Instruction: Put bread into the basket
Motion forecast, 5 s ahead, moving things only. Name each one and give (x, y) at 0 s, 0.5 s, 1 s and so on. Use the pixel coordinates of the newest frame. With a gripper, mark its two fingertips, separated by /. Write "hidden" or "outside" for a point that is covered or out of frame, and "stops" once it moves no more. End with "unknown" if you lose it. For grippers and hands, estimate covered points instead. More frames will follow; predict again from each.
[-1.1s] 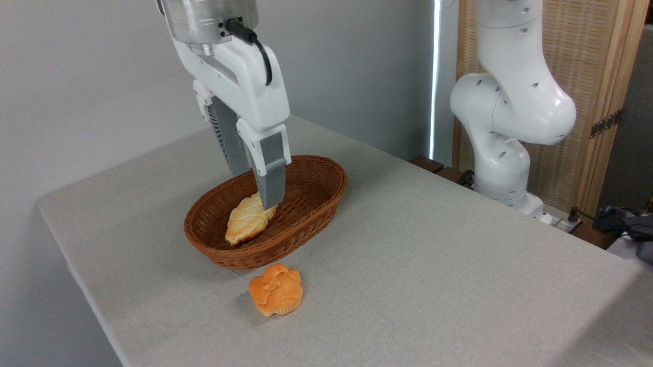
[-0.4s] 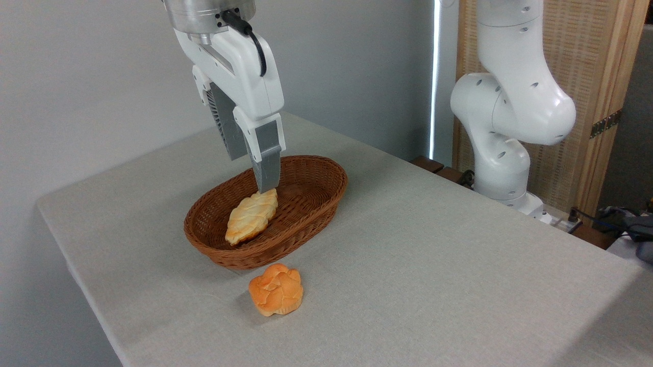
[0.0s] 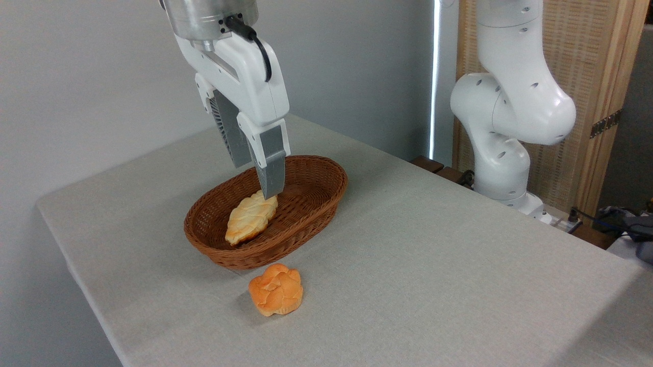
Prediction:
round orange bread roll: (276, 290) (276, 290) (276, 290) (276, 290) (275, 289) (273, 289) (272, 289) (265, 276) (253, 252) (241, 228) (246, 220)
robot gripper: (270, 198)/(241, 166) (279, 214)/(243, 183) (283, 249)/(247, 217) (298, 265)/(263, 233) (297, 278)/(264, 249) (295, 288)/(266, 260) (294, 299)/(268, 272) (284, 289)/(263, 266) (268, 258)/(250, 240) (251, 227)/(237, 215) (245, 207)/(232, 195)

